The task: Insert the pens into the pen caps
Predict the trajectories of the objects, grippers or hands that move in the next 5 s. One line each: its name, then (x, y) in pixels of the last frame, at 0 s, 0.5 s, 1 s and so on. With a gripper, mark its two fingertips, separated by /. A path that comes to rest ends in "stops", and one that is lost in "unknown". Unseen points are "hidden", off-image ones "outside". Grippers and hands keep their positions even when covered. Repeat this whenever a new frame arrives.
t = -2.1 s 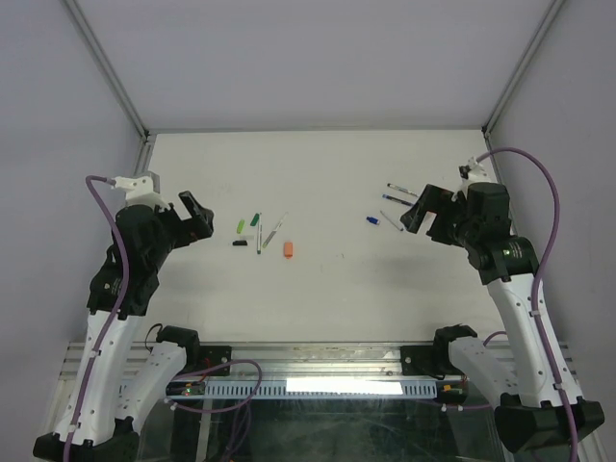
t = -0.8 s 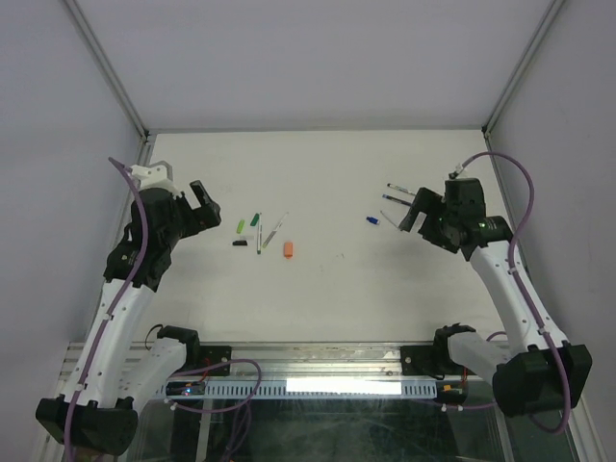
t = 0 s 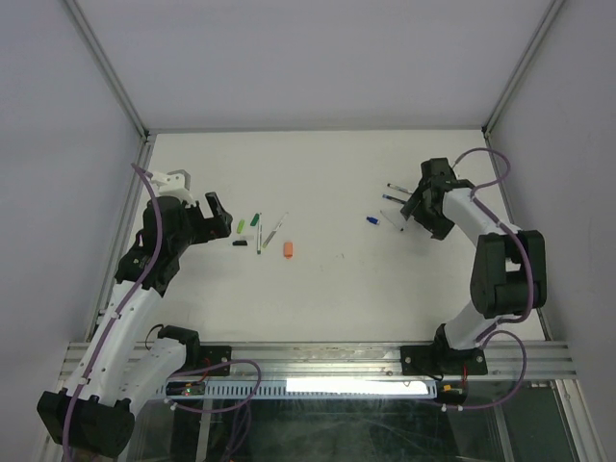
orange highlighter with translucent grey body: (415, 219) (415, 219) (415, 219) hidden hidden (328, 282) hidden hidden hidden hidden (313, 259)
robot's left gripper: (196, 222)/(230, 216) (198, 222)/(232, 216) (198, 220)/(232, 215) (199, 221)/(233, 216) (201, 221)/(234, 216) (201, 221)/(234, 216) (201, 221)/(235, 216) (201, 221)/(235, 216) (216, 224)/(245, 215) (259, 243)/(283, 235) (283, 252)/(303, 245)
robot's right gripper: (410, 219)/(433, 234) (414, 216)/(430, 226) (415, 220)/(424, 226) (426, 240)/(432, 244) (363, 249)/(370, 250) (325, 286)/(332, 283) (320, 289)/(331, 285) (324, 292)/(331, 289) (336, 294)/(343, 293) (325, 287)/(331, 286) (310, 276)/(316, 275)

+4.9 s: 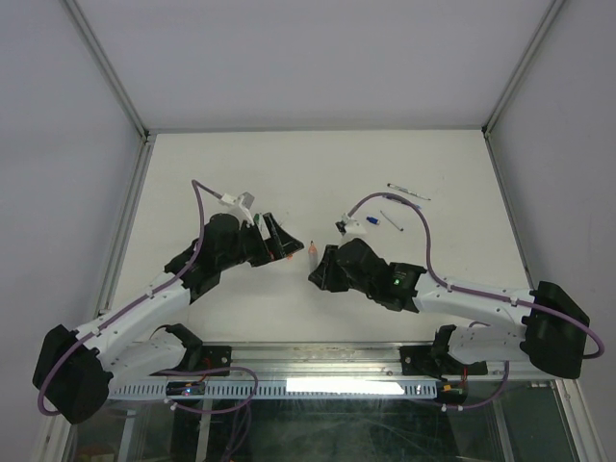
orange highlighter with translucent grey body: (314, 260) (304, 250) (299, 245) (298, 244) (275, 244) (259, 248) (239, 245) stops
orange highlighter cap: (288, 249) hidden hidden hidden (288, 249) (288, 249) (288, 249) (300, 257) (316, 267) (330, 278) (340, 289)
robot's left gripper: (281, 251)/(302, 244) (291, 255)/(308, 249) (301, 254)/(308, 251) (303, 250)/(306, 249) (279, 247)/(283, 247) (262, 250)/(266, 252) (244, 246)/(248, 248) stops
robot's right gripper: (311, 276)/(317, 276) (299, 268)/(305, 268) (299, 262)/(304, 261) (297, 261)/(307, 260) (321, 266)/(342, 266) (320, 267)/(342, 268) (284, 247)/(304, 247) (283, 244)/(297, 244) (294, 248)/(300, 248) (337, 281)/(344, 281) (341, 290)/(350, 289)

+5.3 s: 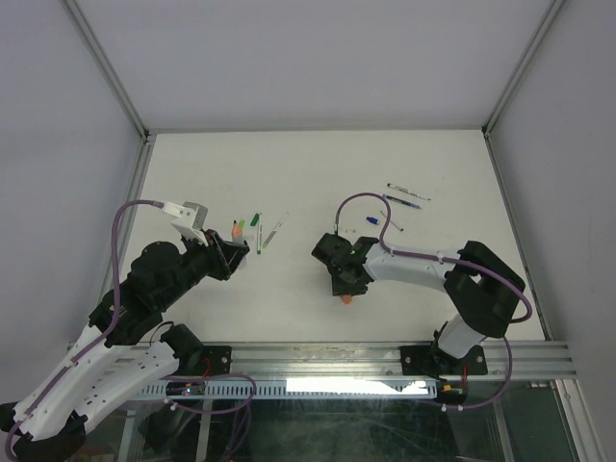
orange highlighter with translucent grey body: (239, 243) (240, 243) (253, 247) (279, 260) (303, 271) (311, 271) (311, 271) stops
orange highlighter cap: (346, 296) (345, 296) (346, 284) (343, 261) (336, 240) (326, 232) (323, 236) (320, 239) (316, 245) (312, 250) (310, 252)
robot's left gripper: (243, 245)/(248, 246) (243, 245)/(248, 246) (253, 249)/(257, 250) (280, 255)/(284, 257) (310, 273)/(313, 276) (315, 274)/(319, 277) (316, 274)/(319, 277) (315, 273)/(318, 276) (314, 272)/(318, 274) (310, 275)/(314, 278) (309, 273)/(313, 275)
robot's right gripper: (341, 293)/(351, 293) (342, 295)/(349, 294) (345, 289)/(352, 289) (344, 254)/(351, 256) (335, 236)/(339, 237) (323, 230)/(327, 232) (319, 233)/(323, 234) (316, 239)/(320, 239) (312, 243)/(317, 244) (306, 252)/(311, 251) (305, 252)/(310, 252)

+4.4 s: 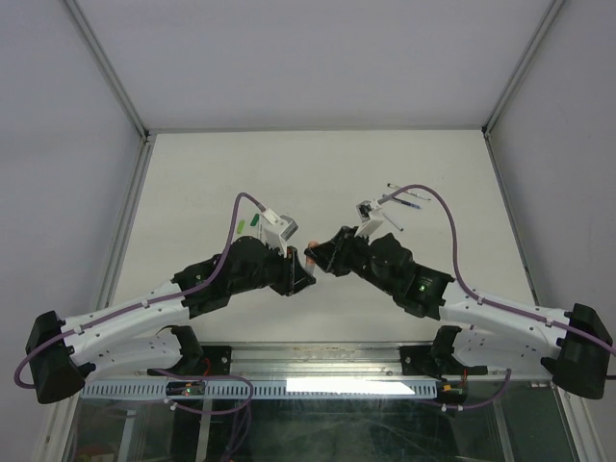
orange highlighter with translucent grey body: (308, 269) (307, 269) (304, 271) (298, 276) (293, 279) (296, 268) (299, 258) (300, 256) (300, 254) (309, 253) (337, 246)
orange highlighter cap: (312, 250) (311, 251) (308, 255) (302, 262) (297, 266) (299, 249) (301, 235) (300, 233) (300, 231) (308, 230) (336, 225)
robot's left gripper: (311, 275)/(314, 277) (309, 273)/(313, 275) (306, 276)/(310, 278) (296, 283)/(300, 285) (293, 285)/(297, 288) (305, 267)/(309, 270) (304, 257)/(308, 260) (306, 256)/(309, 258) (307, 257)/(310, 259) (306, 256)/(310, 258) (293, 246)/(306, 251)
robot's right gripper: (306, 251)/(311, 251) (305, 252)/(310, 252) (302, 256)/(307, 256) (292, 267)/(297, 267) (290, 269)/(296, 269) (299, 248)/(306, 247) (317, 253)/(331, 249) (298, 275)/(313, 267) (292, 276)/(303, 270) (294, 270)/(300, 268) (322, 258)/(328, 258)

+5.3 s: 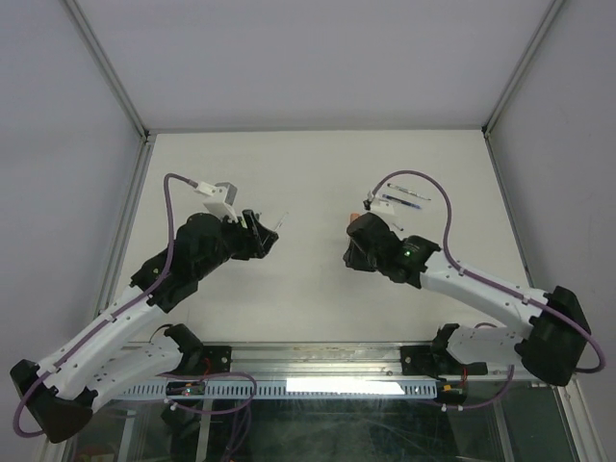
orange highlighter with translucent grey body: (356, 241) hidden (360, 258) (366, 258) stops
orange highlighter cap: (354, 221) hidden hidden hidden hidden hidden (369, 243) stops
robot's left gripper: (258, 234)/(277, 235) (241, 242)/(265, 244) (241, 242)/(265, 244) (241, 242)/(265, 244) (242, 243)/(267, 245) (246, 244)/(270, 247) (242, 228)/(260, 227) (243, 208)/(255, 208) (246, 212)/(257, 213) (247, 215)/(257, 216) (251, 218)/(258, 219)
robot's right gripper: (347, 257)/(354, 257) (353, 271)/(359, 271) (354, 270)/(360, 270) (366, 271)/(373, 271) (367, 266)/(383, 266) (369, 264)/(384, 265) (367, 276)/(378, 277) (364, 283)/(373, 284) (359, 283)/(368, 283) stops

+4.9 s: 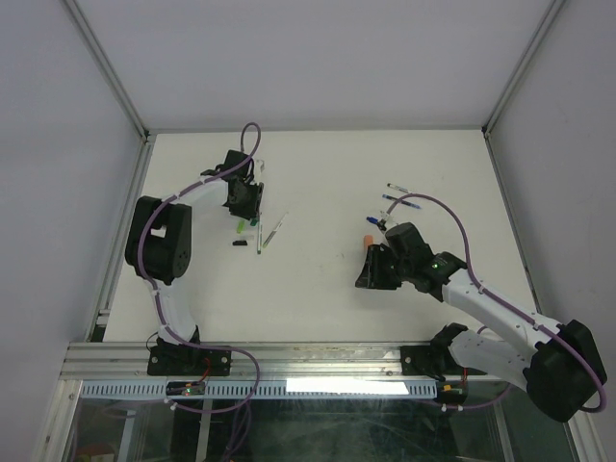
dark green pen cap: (255, 219) (255, 219) (257, 220) (260, 222) (271, 228) (290, 241) (297, 252) (305, 264) stops
robot's left gripper: (250, 218)/(258, 219) (253, 218)/(259, 219) (257, 219)/(262, 221) (258, 219)/(261, 220) (262, 224)/(265, 225) (305, 252)/(308, 254) (305, 261)/(311, 265) (286, 235)/(294, 238) (265, 229)/(273, 230) (260, 231)/(267, 232) (263, 231)/(266, 231)

